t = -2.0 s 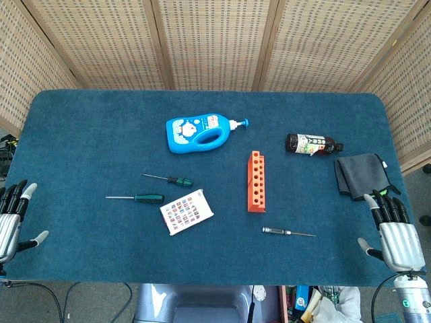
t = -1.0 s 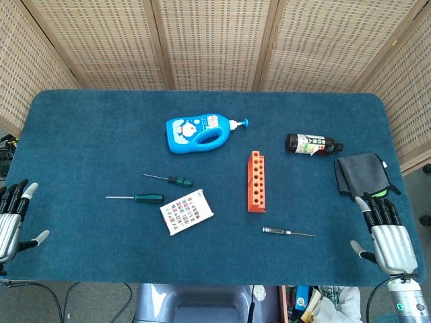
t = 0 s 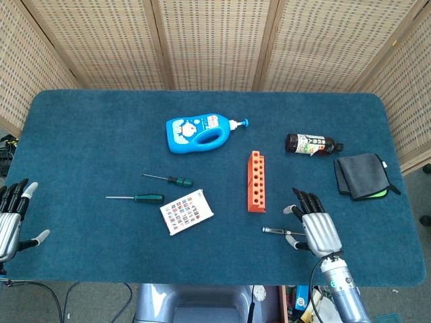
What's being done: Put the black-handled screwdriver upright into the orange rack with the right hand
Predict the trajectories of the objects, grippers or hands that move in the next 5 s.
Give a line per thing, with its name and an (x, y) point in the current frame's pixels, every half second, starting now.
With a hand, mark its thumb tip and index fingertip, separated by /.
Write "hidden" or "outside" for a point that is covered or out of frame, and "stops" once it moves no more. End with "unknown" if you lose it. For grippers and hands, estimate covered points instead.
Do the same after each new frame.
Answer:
black-handled screwdriver: (288, 231) (288, 231) (288, 231) (288, 231) (288, 231) (288, 231) (288, 232) (288, 231) (287, 219) (287, 195) (285, 173)
left hand: (48, 231)/(36, 183) (51, 231)/(39, 184) (52, 232)/(41, 184) (53, 232)/(43, 184) (54, 232)/(45, 185) (56, 233)/(47, 186) (56, 233)/(49, 186) stops
right hand: (286, 236)/(284, 212) (271, 243)/(269, 221) (266, 240)/(265, 220) (266, 237)/(267, 223) (266, 235)/(267, 223) (267, 234)/(268, 224) (269, 235)/(270, 225) (269, 233)/(271, 226) (274, 219)/(276, 211) (281, 193)/(285, 186) (283, 171)/(288, 166)

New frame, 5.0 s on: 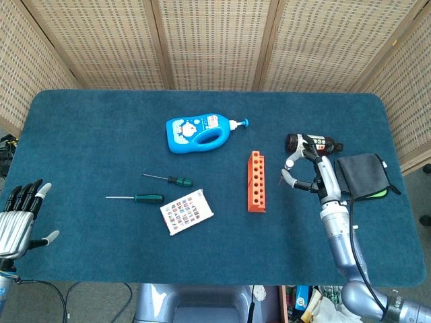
black-handled screwdriver: (285, 173) (267, 168) (255, 169) (253, 164) (258, 160) (262, 160) (264, 163) (265, 168) (265, 172) (264, 175) (263, 177)
right hand: (283, 171)/(288, 166) (265, 166)/(269, 161) (255, 164)/(259, 159) (251, 159)/(254, 154) (258, 156)/(261, 151) (262, 156)/(266, 151) (264, 159)/(268, 154) (266, 165)/(270, 160) (267, 170)/(271, 165) (266, 174)/(270, 168) (263, 176)/(267, 170)

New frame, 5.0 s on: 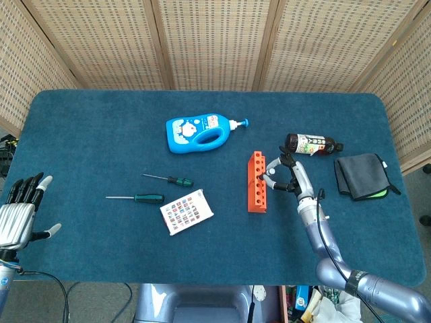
left hand: (61, 225)/(51, 177) (60, 225)/(51, 177) (61, 225)/(52, 178) (61, 227)/(53, 179) (62, 227)/(55, 179) (61, 227)/(54, 179) (61, 227)/(54, 179) (62, 227)/(53, 179) (63, 226)/(55, 178) (67, 226)/(60, 178) (70, 223)/(62, 175)
right hand: (263, 176)/(267, 170) (256, 177)/(259, 170) (253, 176)/(257, 170) (257, 175)/(260, 169) (257, 177)/(261, 170) (254, 179)/(257, 169) (253, 182)/(257, 159) (257, 183)/(263, 157) (264, 183)/(270, 157) (265, 182)/(272, 156) (265, 178)/(272, 153)

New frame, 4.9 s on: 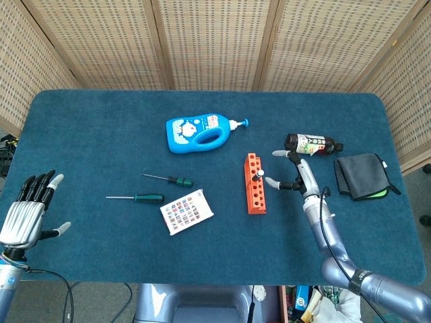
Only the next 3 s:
right hand: (265, 178)/(273, 153) (262, 178)/(269, 154) (259, 180)/(265, 156) (257, 178)/(264, 154) (258, 175)/(265, 151) (281, 175)/(289, 148) (326, 207)/(339, 161)

